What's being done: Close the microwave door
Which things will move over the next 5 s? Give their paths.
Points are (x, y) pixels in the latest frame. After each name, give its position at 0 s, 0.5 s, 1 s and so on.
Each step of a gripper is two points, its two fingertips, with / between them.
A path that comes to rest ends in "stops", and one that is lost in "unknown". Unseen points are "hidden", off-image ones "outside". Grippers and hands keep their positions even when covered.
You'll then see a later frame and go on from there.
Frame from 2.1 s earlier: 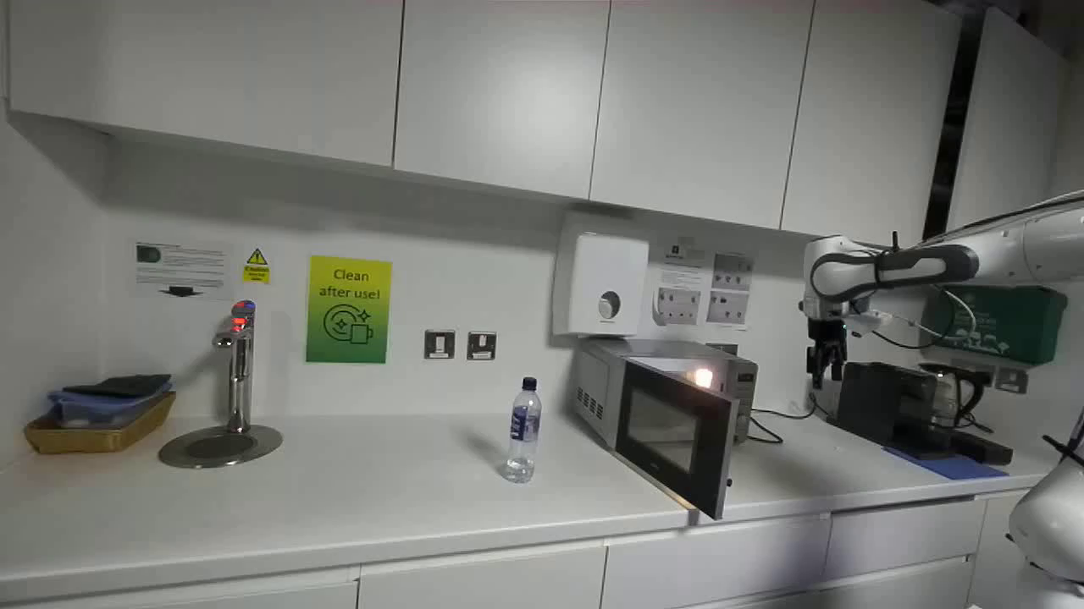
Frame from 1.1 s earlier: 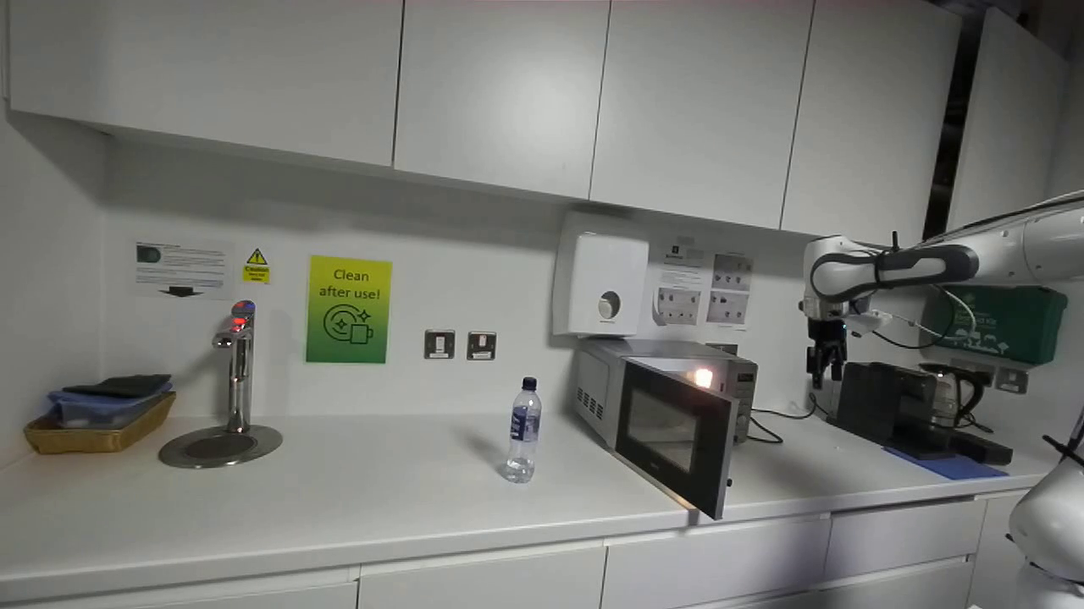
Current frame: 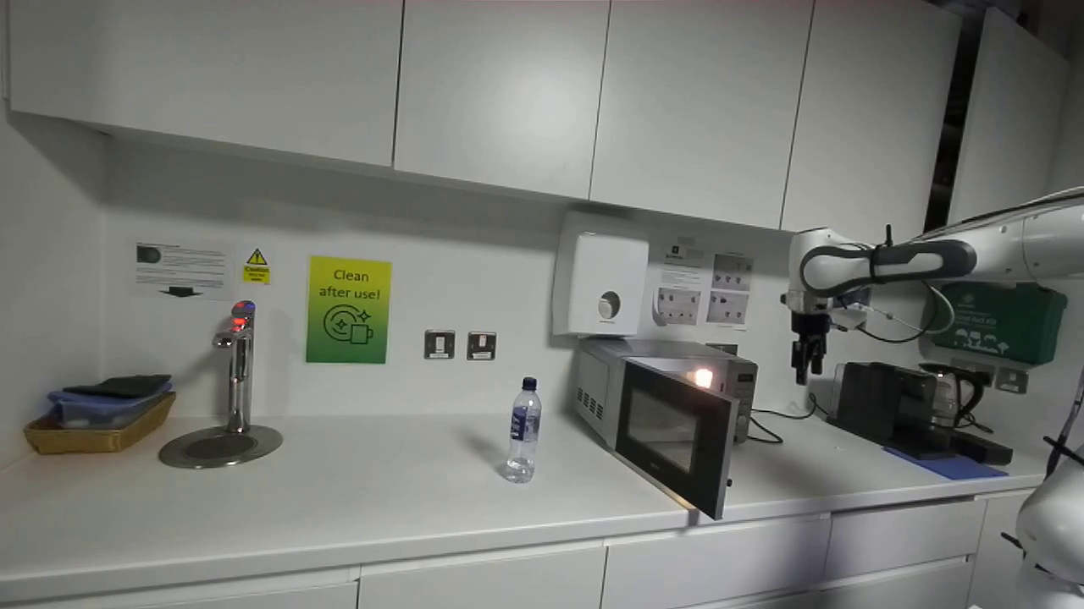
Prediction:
gripper: (815, 373)/(802, 384) (780, 358)/(763, 367) (738, 349)/(721, 357) (720, 346)/(701, 353) (698, 353)/(683, 355) (678, 350)/(678, 353) (658, 359)/(672, 366) (646, 371)/(669, 381) (644, 371)/(672, 384) (651, 382)/(680, 394) (670, 405)/(700, 416)

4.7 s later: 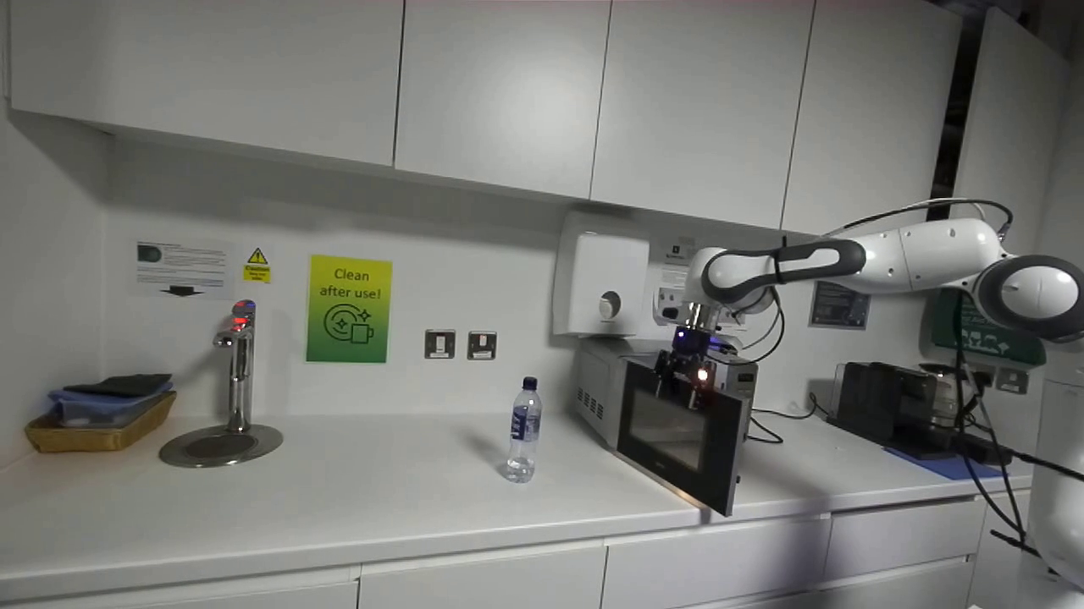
black microwave door: (679, 431) (689, 425) (695, 419) (696, 414) (693, 410) (690, 407) stops
gripper: (662, 398)/(692, 409) (675, 402)/(705, 413) (688, 389)/(717, 401) (704, 389)/(729, 402) (717, 389)/(737, 401) (726, 389)/(741, 400) (737, 389)/(747, 400) (745, 386)/(750, 397) (743, 381)/(740, 394) (744, 385)/(735, 397) (745, 384)/(729, 395)

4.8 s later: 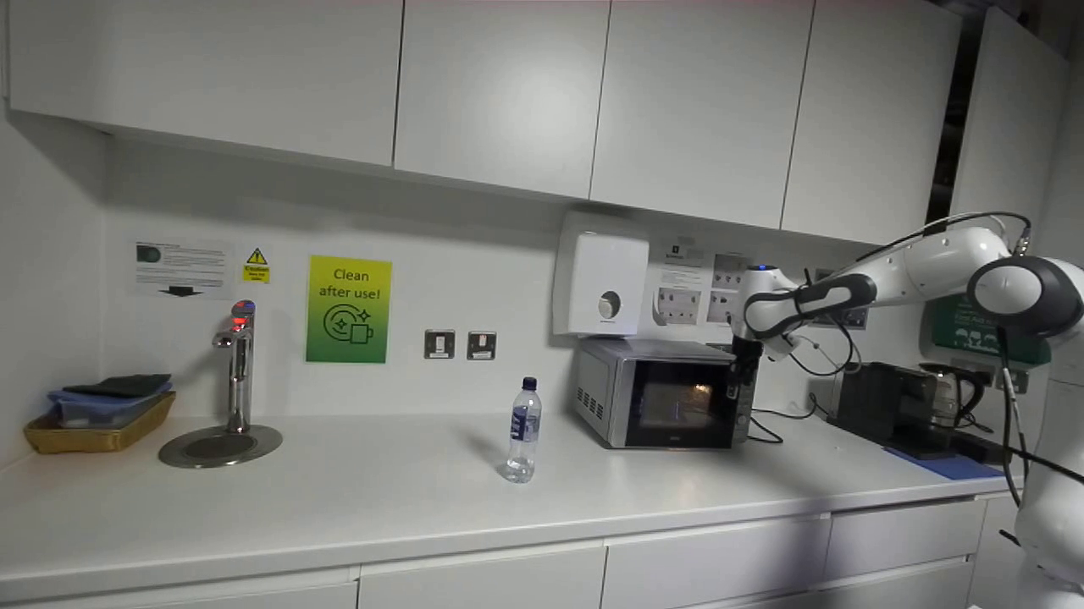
gripper: (746, 385)/(732, 397) (744, 383)/(724, 391) (741, 381)/(717, 387) (741, 380)/(715, 386) (740, 379)/(714, 383) (738, 370)/(712, 378) (738, 369)/(713, 377) (736, 368)/(715, 375) (725, 369)/(718, 371) (722, 365)/(722, 365) (732, 367)/(732, 367)

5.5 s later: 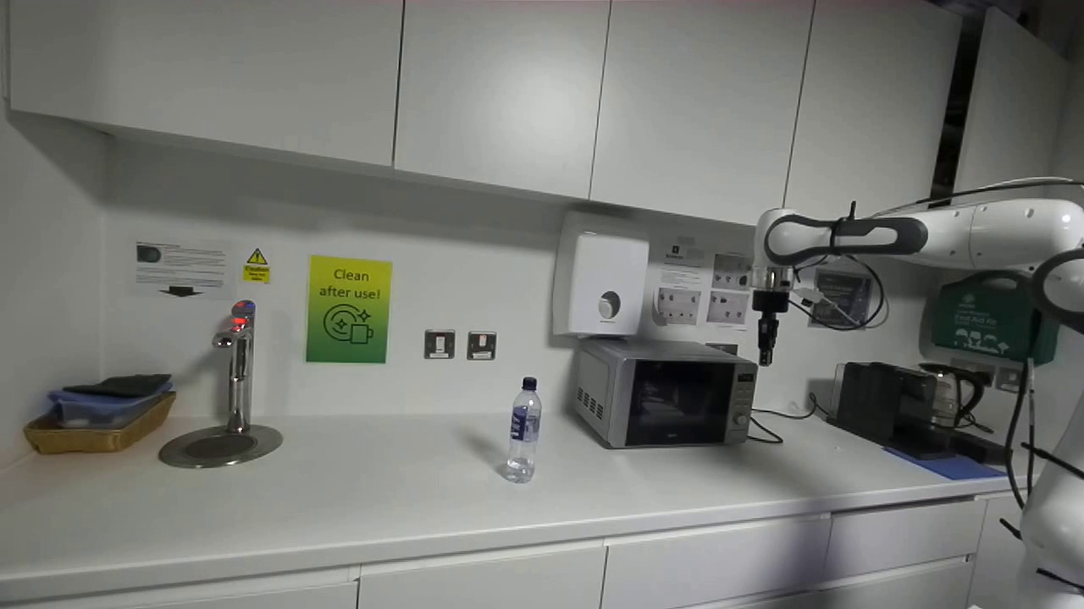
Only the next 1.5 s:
gripper: (767, 363)/(765, 366) (779, 351)/(784, 355) (781, 343)/(787, 348) (782, 341)/(788, 346)

